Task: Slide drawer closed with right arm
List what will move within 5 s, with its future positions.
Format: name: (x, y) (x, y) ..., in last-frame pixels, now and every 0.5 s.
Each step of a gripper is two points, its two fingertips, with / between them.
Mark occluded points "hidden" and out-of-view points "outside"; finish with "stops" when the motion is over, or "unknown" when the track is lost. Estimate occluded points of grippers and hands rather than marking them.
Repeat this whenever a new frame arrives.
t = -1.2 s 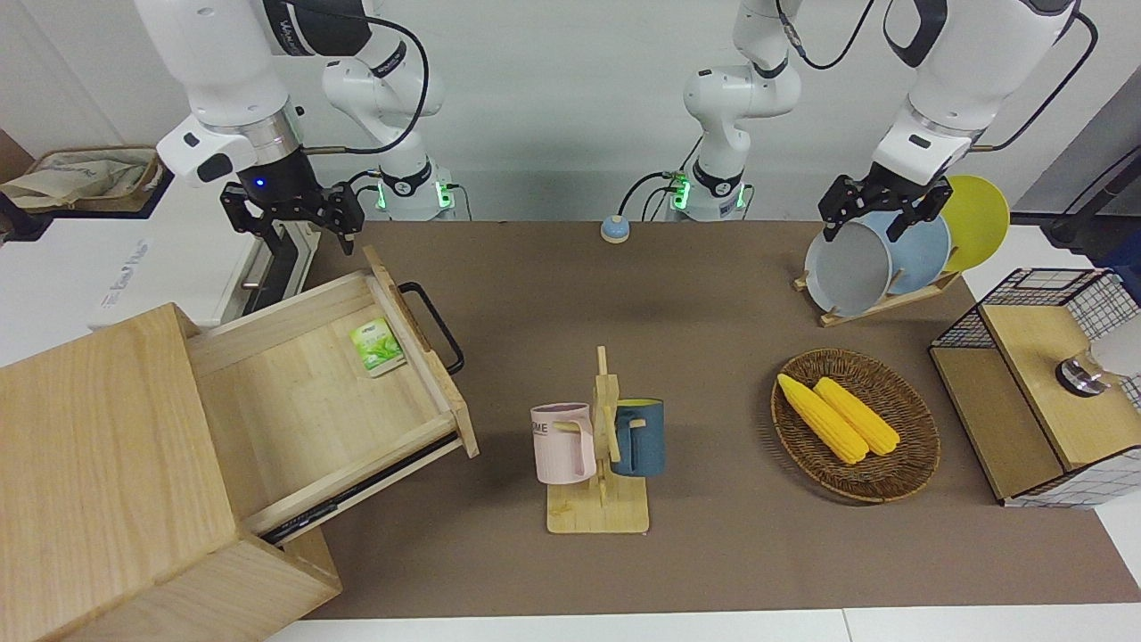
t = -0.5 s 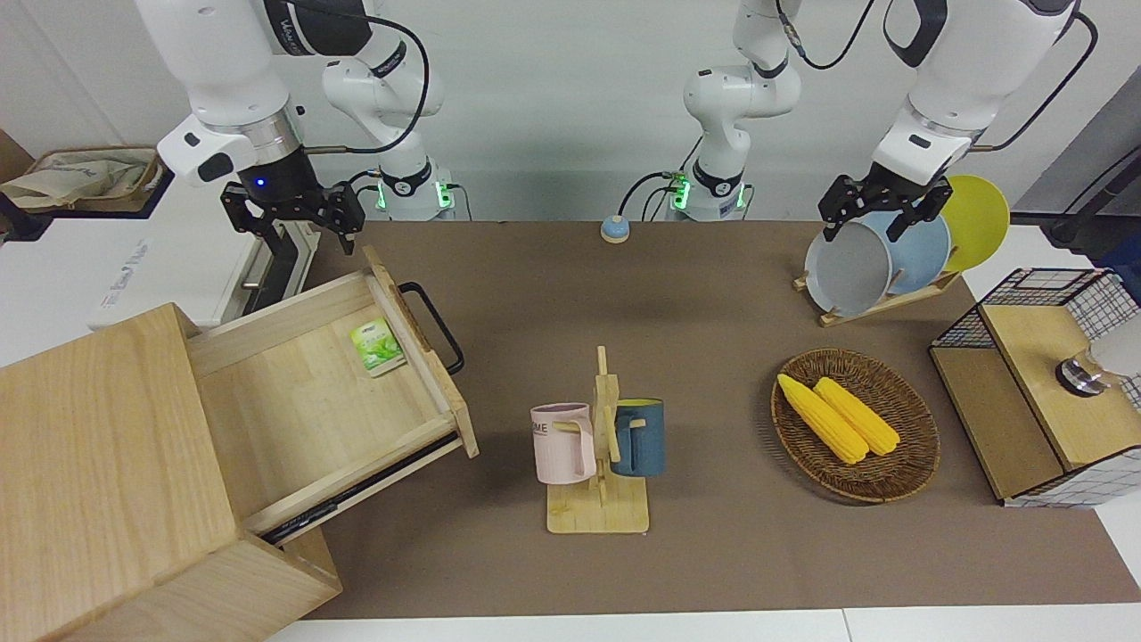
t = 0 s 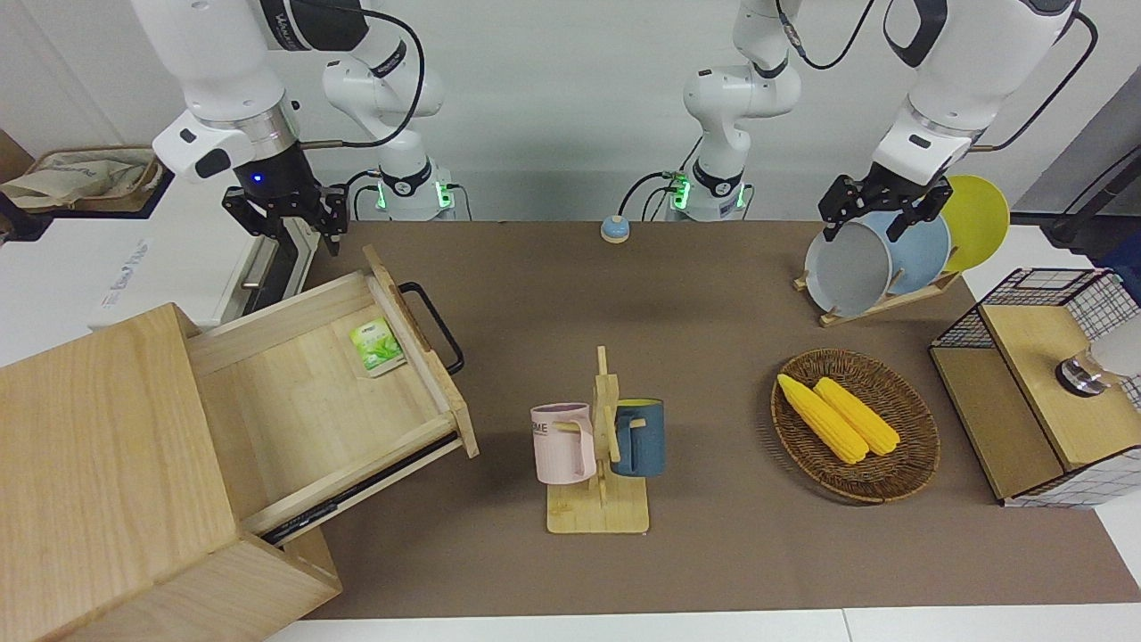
wooden drawer with black handle: (325, 396) (325, 396) (325, 396) (325, 396) (325, 396) (325, 396) (325, 396) (316, 400) (281, 418) (237, 441) (188, 466)
small green box: (376, 346) (376, 346) (376, 346) (376, 346) (376, 346) (376, 346) (376, 346) (367, 350) (330, 366) (285, 387) (257, 401)
robot's right gripper: (293, 253)/(336, 252) (312, 249)/(313, 249) (320, 234)/(320, 234) (398, 212)/(398, 212) (437, 229)/(438, 229) (448, 267)/(449, 267) (459, 309)/(459, 309) (441, 330)/(442, 330) (417, 359)/(417, 360) (372, 380)/(372, 380) (323, 394)/(323, 395)

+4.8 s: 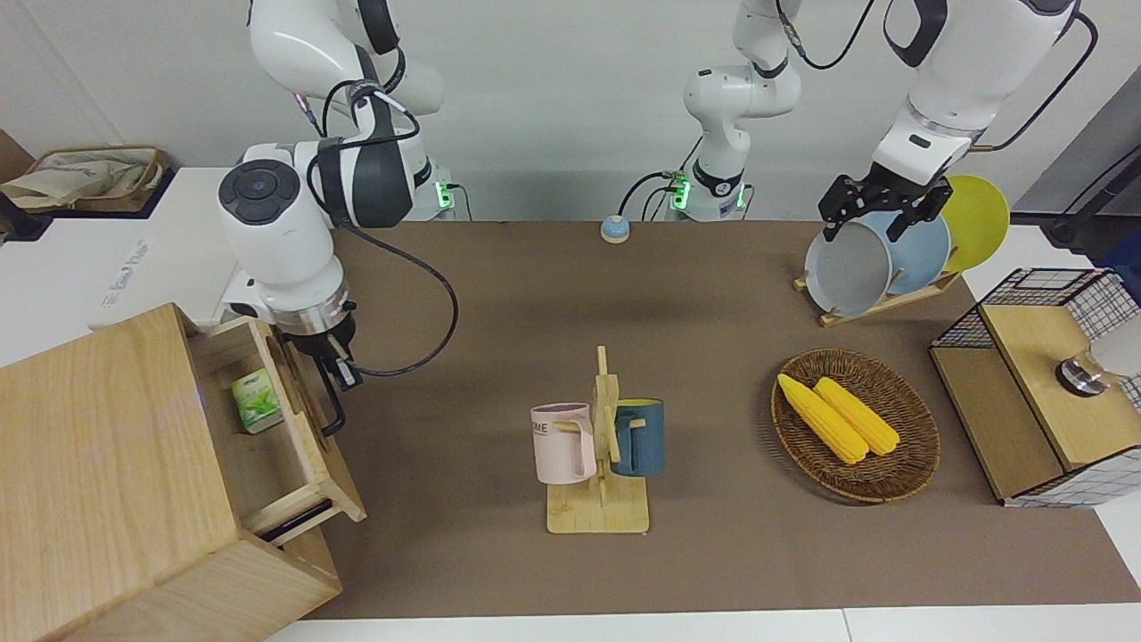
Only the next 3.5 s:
wooden drawer with black handle: (210, 455) (155, 483) (148, 487) stops
robot's right gripper: (348, 385)/(348, 386) (299, 408)/(299, 408) (290, 412)/(290, 412) (323, 409)/(323, 409) (394, 340)/(394, 340) (428, 277)/(429, 277) (429, 239)/(429, 239) (400, 241)/(401, 241)

